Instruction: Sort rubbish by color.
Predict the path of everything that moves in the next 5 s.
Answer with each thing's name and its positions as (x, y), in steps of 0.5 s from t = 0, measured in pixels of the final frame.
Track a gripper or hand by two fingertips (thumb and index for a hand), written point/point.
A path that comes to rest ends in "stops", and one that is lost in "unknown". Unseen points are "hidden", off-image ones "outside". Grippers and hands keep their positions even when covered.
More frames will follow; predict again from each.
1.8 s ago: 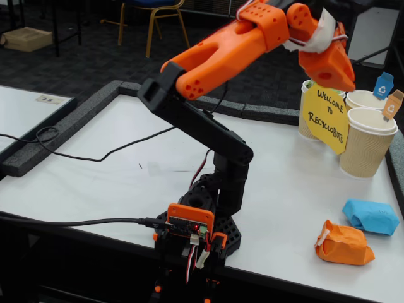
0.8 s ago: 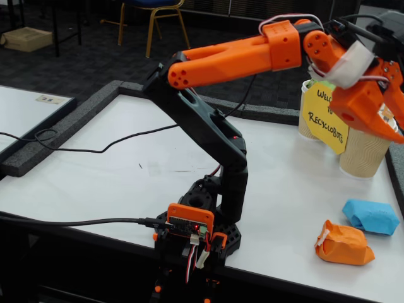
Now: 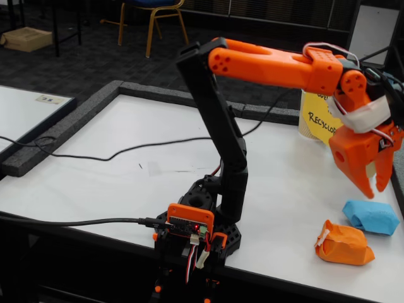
blue paper packet: (371, 217) (371, 217) (371, 217) (371, 217) (371, 217) (369, 217) (360, 202) (367, 157) (381, 96) (388, 64) (390, 57)
gripper: (372, 196)/(372, 196) (369, 202)/(370, 202) (377, 210)/(377, 210) (375, 215)/(375, 207) (379, 216)/(379, 195) (371, 233)/(372, 217) (360, 228)/(360, 225) (372, 167)/(372, 164) (390, 104)/(389, 101) (398, 76)/(397, 72) (403, 59)/(402, 56)

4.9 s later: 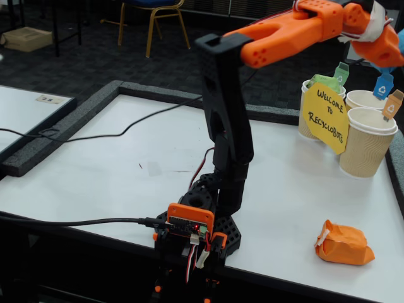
blue paper packet: (391, 54) (385, 70) (376, 77) (368, 86) (366, 97) (365, 101) stops
human hand with wristwatch: outside (39, 79)/(52, 74) (43, 79)/(57, 74) (48, 83)/(61, 78) (20, 76)/(34, 66) outside outside outside outside outside outside
gripper: outside/(403, 58) (396, 79)/(394, 76) (383, 82)/(381, 79) (380, 90)/(373, 77) (384, 88)/(380, 81) (381, 76)/(381, 75) (372, 71)/(372, 71) (357, 107)/(357, 107) (363, 116)/(363, 116) (383, 148)/(383, 148) (380, 189)/(380, 189)

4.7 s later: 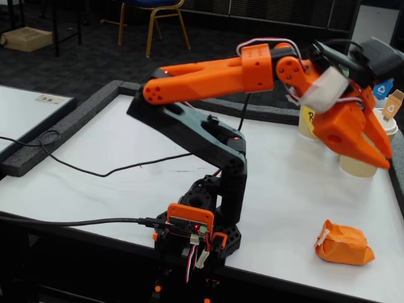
orange paper packet: (343, 244) (343, 244) (343, 244) (343, 244) (343, 244) (343, 244) (348, 249) (361, 235) (379, 180) (388, 117) (385, 67)
gripper: (386, 165)/(386, 165) (368, 202)/(368, 202) (360, 218)/(360, 218) (373, 224)/(374, 214) (351, 227)/(352, 211) (339, 241)/(340, 225) (330, 261)/(330, 253) (349, 252)/(349, 248) (370, 200)/(369, 196) (387, 135)/(385, 131) (387, 84)/(386, 80)

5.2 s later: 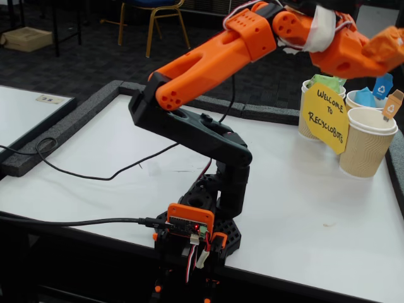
orange paper packet: (383, 51) (385, 72) (386, 92) (382, 102) (377, 112) (379, 119) stops
gripper: (385, 72)/(383, 67) (384, 99)/(383, 94) (385, 108)/(384, 104) (383, 118)/(381, 114) (380, 117)/(373, 99) (370, 124)/(370, 124) (362, 101)/(362, 101) (352, 84)/(352, 84) (343, 81)/(343, 81) (313, 79)/(313, 79) (297, 77)/(297, 77)

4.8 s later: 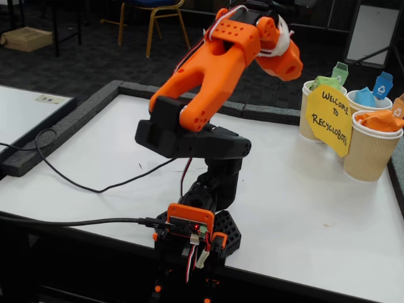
gripper: (298, 76)/(298, 76) (307, 77)/(307, 77) (326, 111)/(326, 111) (345, 113)/(345, 113) (364, 123)/(364, 123) (365, 133)/(365, 133) (341, 157)/(341, 157) (320, 167)/(320, 167) (342, 172)/(342, 172) (352, 174)/(352, 174) (352, 144)/(352, 143)

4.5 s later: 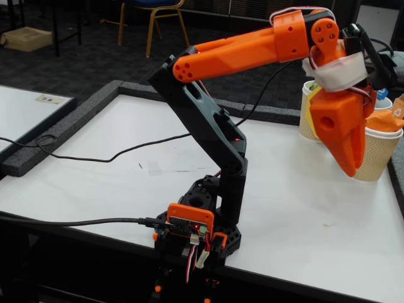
gripper: (352, 174)/(352, 174) (352, 144)/(352, 143) (336, 119)/(336, 119) (284, 117)/(284, 117) (252, 117)/(252, 117) (239, 117)/(239, 117) (236, 119)/(236, 119) (235, 126)/(235, 126) (233, 138)/(233, 138) (230, 152)/(231, 148) (227, 160)/(230, 154)

